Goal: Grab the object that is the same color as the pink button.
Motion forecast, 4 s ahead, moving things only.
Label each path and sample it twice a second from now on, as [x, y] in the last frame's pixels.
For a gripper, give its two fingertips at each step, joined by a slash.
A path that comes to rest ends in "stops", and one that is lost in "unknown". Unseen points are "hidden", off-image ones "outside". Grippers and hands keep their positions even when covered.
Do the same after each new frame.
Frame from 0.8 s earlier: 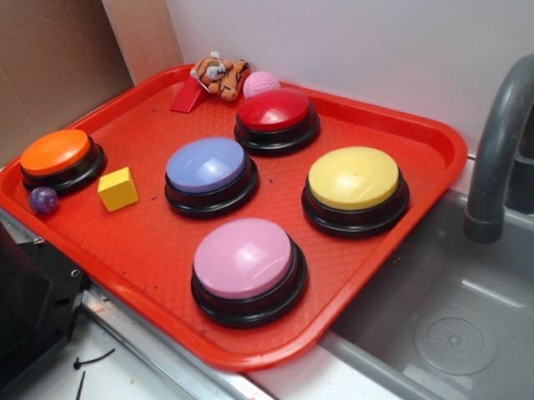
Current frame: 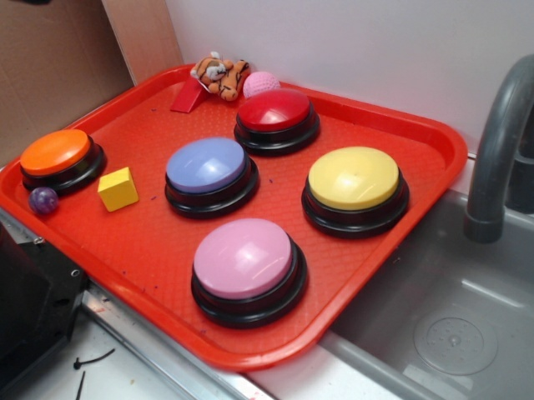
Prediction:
pink golf ball: [261, 89] [261, 89] [261, 89] [261, 89] [261, 89] [263, 90] [264, 90] [254, 89] [244, 88]
small plush tiger: [221, 77] [221, 77] [221, 77] [221, 77] [221, 77] [222, 78] [219, 80] [212, 87] [207, 94]
robot's right gripper: outside [81, 2]/outside [164, 36]/[228, 25] [207, 63]/[264, 55] [218, 79]/[272, 74] [226, 87]/[277, 82] [240, 90]/[273, 84] [249, 86]/[267, 84] [214, 40]/[227, 40]

